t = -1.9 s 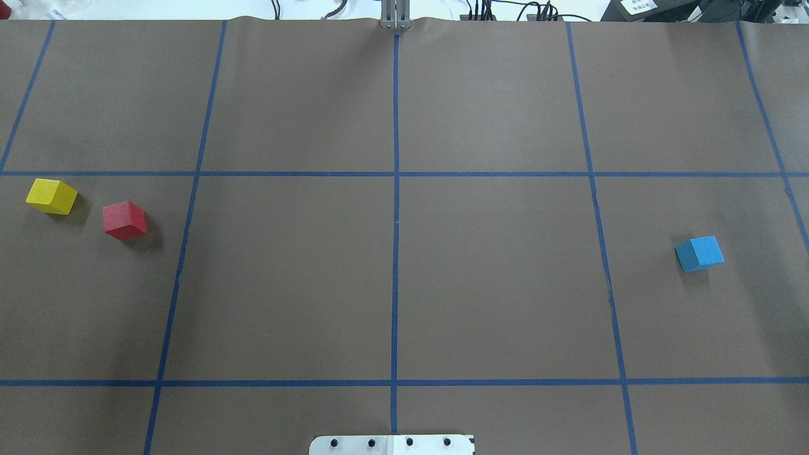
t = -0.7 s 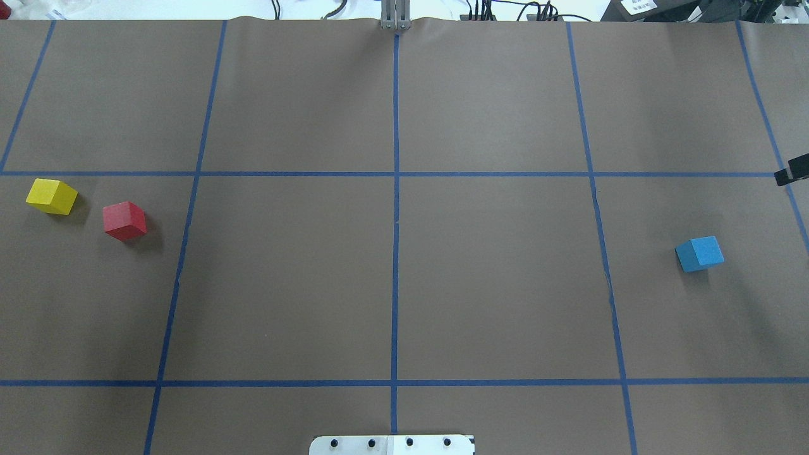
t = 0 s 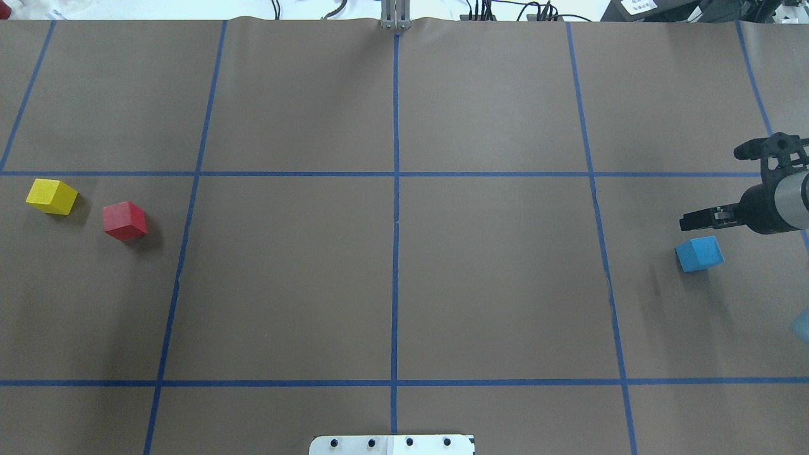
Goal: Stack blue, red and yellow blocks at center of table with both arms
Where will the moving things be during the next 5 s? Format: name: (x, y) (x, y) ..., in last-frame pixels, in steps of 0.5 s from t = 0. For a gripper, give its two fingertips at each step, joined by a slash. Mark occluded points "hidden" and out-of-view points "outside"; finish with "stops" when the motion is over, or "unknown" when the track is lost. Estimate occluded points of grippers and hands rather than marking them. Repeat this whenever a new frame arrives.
blue block: (699, 254) (698, 254) (688, 255) (590, 226) (496, 203) (438, 220) (391, 233) stops
robot's left gripper: outside outside outside outside outside outside outside outside outside (35, 195)/(82, 186) (93, 216)/(139, 205)
robot's right gripper: (683, 225)/(728, 219) (681, 245)/(723, 238) (683, 252)/(707, 248) (616, 209)/(642, 206) (468, 195)/(496, 195) (393, 213)/(419, 215) (375, 222)/(412, 226) (380, 191)/(428, 198) (524, 113)/(577, 112) (706, 93)/(754, 81) (808, 112)/outside

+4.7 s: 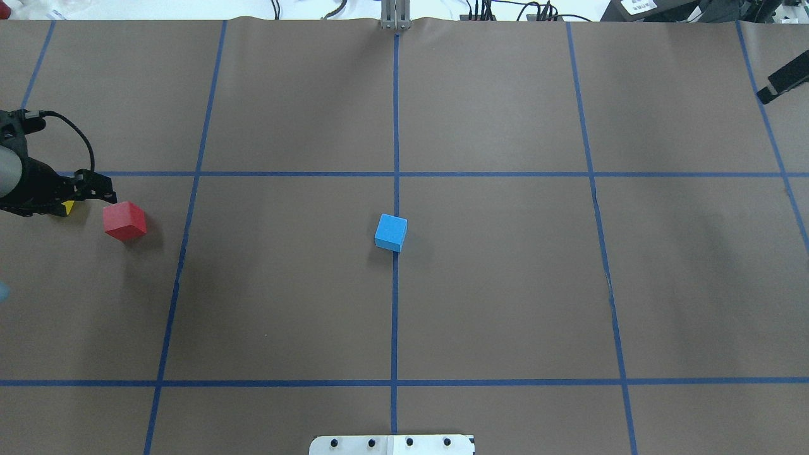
red block: (124, 221) (124, 221) (136, 223) (170, 215) (263, 198) (334, 212) (378, 220) (389, 216) stops
robot's left gripper: (65, 209)/(112, 198) (102, 216)/(147, 205) (128, 226)/(157, 221) (157, 213)/(185, 210) (258, 197)/(287, 195) (342, 206)/(371, 207) (367, 218)/(395, 222) (379, 213)/(406, 220) stops
robot's right gripper: (759, 99)/(804, 83) outside outside outside outside outside outside stops

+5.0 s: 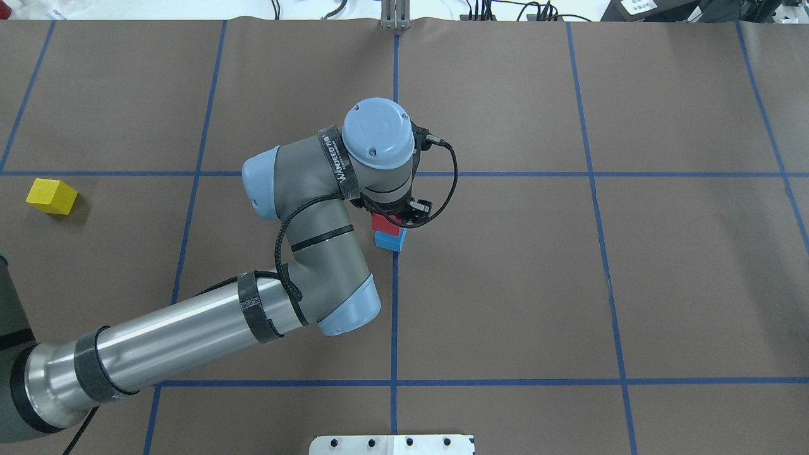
yellow block: (52, 196) (52, 196) (52, 196) (52, 196) (52, 196) (52, 196) (52, 196) (52, 196) (52, 196) (58, 197) (87, 177)
robot's left gripper: (379, 214)/(404, 221) (378, 214)/(404, 222) (379, 216)/(404, 224) (376, 218)/(406, 227) (360, 195)/(407, 207) (227, 163)/(275, 172) (48, 149)/(96, 163) outside/(38, 188) (10, 181)/(54, 190) (40, 202)/(80, 210) (63, 200)/(87, 205)

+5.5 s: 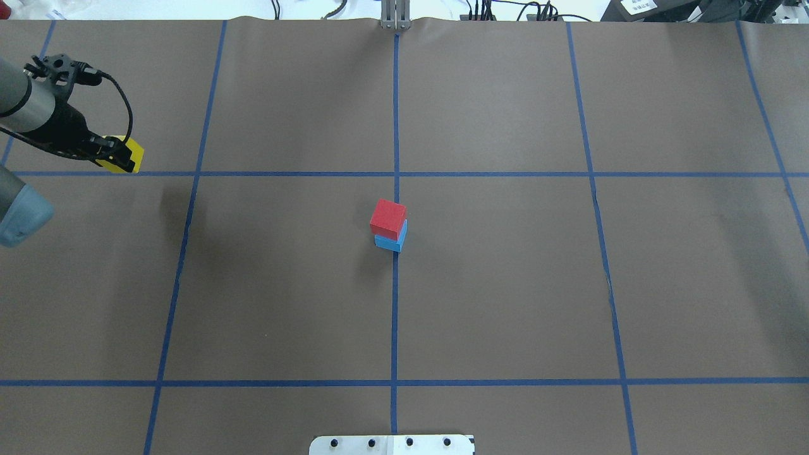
yellow block: (120, 154) (213, 145) (332, 185) (375, 189) (388, 201) (387, 205) stops
robot's left gripper: (110, 164)/(135, 169) (200, 150)/(226, 157) (320, 194)/(348, 202) (370, 199)/(399, 208) (373, 206)/(401, 218) (371, 210)/(398, 222) (370, 210)/(397, 222) (371, 212)/(398, 224) (372, 215)/(401, 228) (360, 206)/(406, 226) (252, 166)/(300, 178)

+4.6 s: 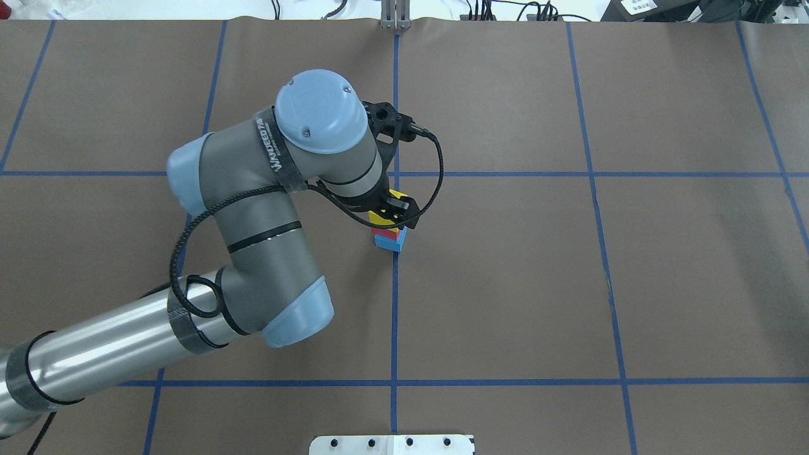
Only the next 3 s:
robot's left gripper: (354, 204)/(401, 223) (236, 161)/(283, 173) (29, 115)/(74, 135) outside outside outside outside

